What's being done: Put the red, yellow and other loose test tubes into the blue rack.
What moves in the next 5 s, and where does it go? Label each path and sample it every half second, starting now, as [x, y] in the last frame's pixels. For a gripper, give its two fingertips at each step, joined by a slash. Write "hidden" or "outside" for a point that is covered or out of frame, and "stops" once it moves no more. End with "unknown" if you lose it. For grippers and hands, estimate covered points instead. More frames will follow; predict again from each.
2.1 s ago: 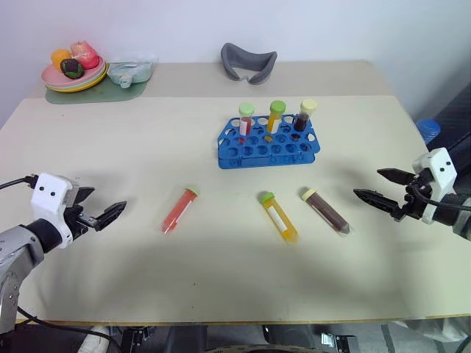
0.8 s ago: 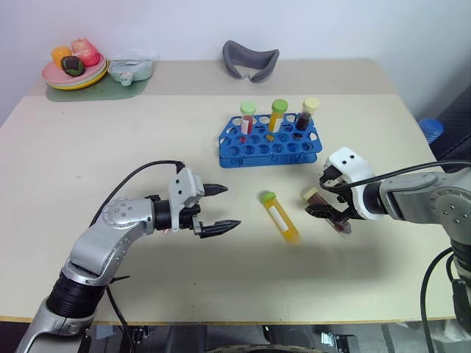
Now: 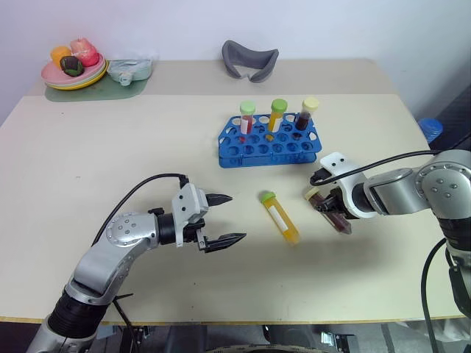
dark brown test tube with cream cap: [328, 211] [313, 127] [316, 126] [316, 127] [311, 138] stops
yellow test tube with green cap: [280, 217] [280, 217] [280, 217] [280, 217] [280, 217] [280, 217] [279, 216] [281, 214] [289, 212] [287, 195] [277, 156]
left gripper: [233, 198]/[247, 235] [222, 179]/[240, 210] [219, 156]/[241, 184] [216, 154]/[239, 179] [214, 157]/[236, 183] [211, 165]/[232, 192] [216, 172]/[234, 200] [218, 175]/[236, 203] [218, 176]/[237, 204] [213, 173]/[233, 200] [200, 164]/[223, 187]
right gripper: [317, 208]/[330, 197] [303, 118]/[322, 115] [309, 116]/[328, 118] [310, 115]/[329, 118] [308, 121]/[341, 115] [299, 166]/[332, 146] [266, 215]/[291, 194] [271, 210]/[292, 196] [277, 207]/[292, 195] [275, 187]/[289, 178] [266, 144]/[283, 139]

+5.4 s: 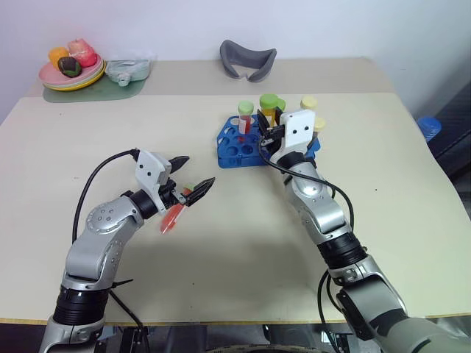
yellow test tube with green cap: [269, 125] [273, 130] [275, 134] [277, 140] [277, 140] [280, 140] [280, 140] [280, 140] [281, 141] stops
red test tube with light green cap: [180, 209] [178, 209] [176, 209] [176, 209] [176, 209] [177, 207] [174, 205] [172, 204] [201, 175] [237, 147] [258, 134]
left gripper: [190, 157]/[216, 177] [192, 158]/[217, 179] [192, 159]/[217, 181] [182, 158]/[208, 179] [157, 185]/[177, 201] [168, 190]/[188, 208] [169, 191]/[184, 205] [170, 193]/[181, 202] [198, 164]/[212, 171] [232, 137]/[248, 141] [250, 125]/[268, 128]
right gripper: [258, 110]/[277, 107] [265, 115]/[284, 114] [268, 115]/[291, 112] [265, 94]/[306, 80] [252, 193]/[268, 153] [242, 217]/[253, 173] [239, 218]/[250, 174] [235, 219]/[247, 175] [249, 208]/[266, 172] [266, 193]/[290, 168] [275, 180]/[303, 160]

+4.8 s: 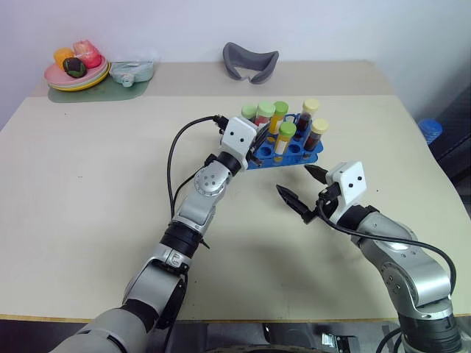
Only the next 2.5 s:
red test tube with light green cap: [259, 131] [257, 133] [256, 134] [255, 138] [250, 146] [250, 146]
left gripper: [252, 121]/[270, 124] [249, 125]/[267, 128] [249, 125]/[266, 129] [248, 130]/[266, 135] [235, 121]/[265, 143] [129, 176]/[158, 194]
right gripper: [276, 185]/[304, 165] [275, 180]/[303, 160] [274, 179]/[302, 159] [272, 179]/[301, 158] [283, 179]/[311, 159] [339, 198]/[365, 177]

